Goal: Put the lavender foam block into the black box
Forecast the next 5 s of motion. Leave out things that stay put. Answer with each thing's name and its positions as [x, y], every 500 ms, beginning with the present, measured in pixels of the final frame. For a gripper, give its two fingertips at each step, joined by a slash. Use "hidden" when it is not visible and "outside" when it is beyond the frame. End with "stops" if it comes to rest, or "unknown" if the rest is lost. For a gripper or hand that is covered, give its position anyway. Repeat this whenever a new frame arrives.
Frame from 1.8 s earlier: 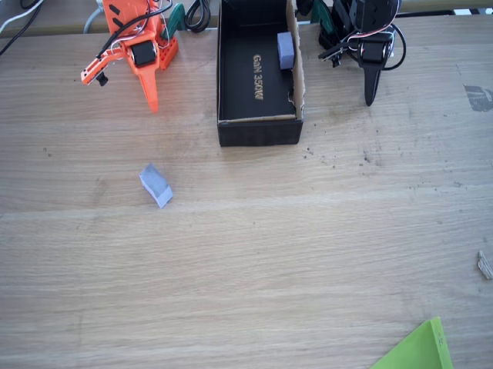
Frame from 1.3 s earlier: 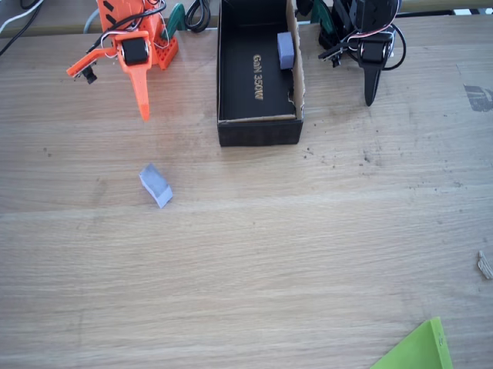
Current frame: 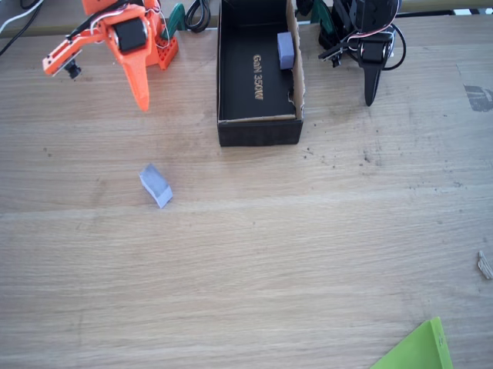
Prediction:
left gripper: [146, 111]/[145, 108] [151, 114]/[150, 112] [157, 114]/[157, 112] [159, 113]/[159, 111] [148, 112]/[151, 110] [137, 107]/[142, 106] [139, 100]/[144, 98] [133, 119]/[139, 118] [134, 132]/[139, 131] [136, 136]/[141, 134] [143, 138]/[149, 135]

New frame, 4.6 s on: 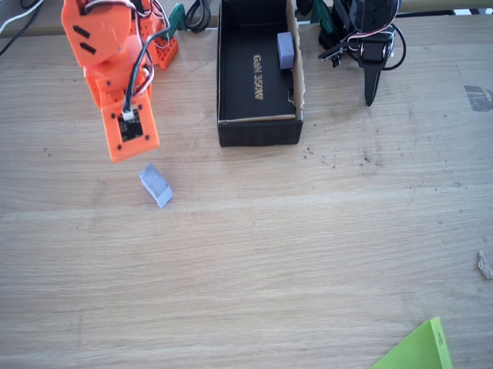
left gripper: [136, 136]/[142, 135] [143, 138]/[155, 134] [143, 141]/[180, 127] [136, 152]/[180, 133] [134, 161]/[180, 142] [132, 158]/[178, 141] [136, 151]/[179, 131] [136, 156]/[178, 137] [132, 170]/[176, 153] [126, 174]/[172, 160] [124, 179]/[171, 168]

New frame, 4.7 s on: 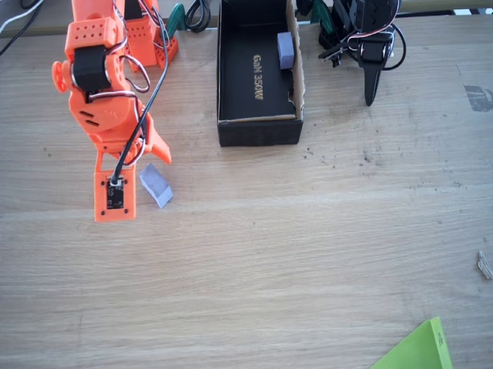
lavender foam block: [156, 185] [156, 185] [156, 185] [156, 185] [156, 185] [156, 185] [156, 185] [153, 188] [151, 191] [145, 193] [150, 146]
left gripper: [123, 175]/[169, 163] [125, 182]/[171, 171] [126, 187]/[172, 178] [126, 188]/[172, 184] [125, 188]/[171, 179] [135, 184]/[177, 162] [139, 185]/[177, 159] [133, 194]/[173, 171] [136, 197]/[176, 178] [133, 198]/[156, 189] [139, 150]/[161, 142]

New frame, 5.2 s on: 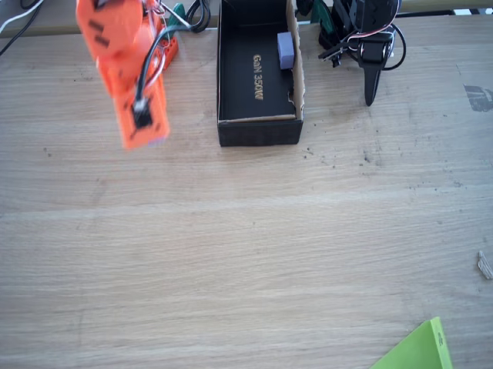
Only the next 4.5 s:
lavender foam block: [152, 127] [183, 67] [239, 28] [248, 67] [247, 77] stops
left gripper: [141, 131]/[163, 123] [173, 75]/[189, 68] [234, 44]/[239, 43] [244, 41]/[248, 41] [226, 56]/[228, 57] [126, 115]/[130, 112] [129, 175]/[132, 172] [137, 142]/[139, 140] [141, 128]/[142, 126] [145, 115]/[145, 112]

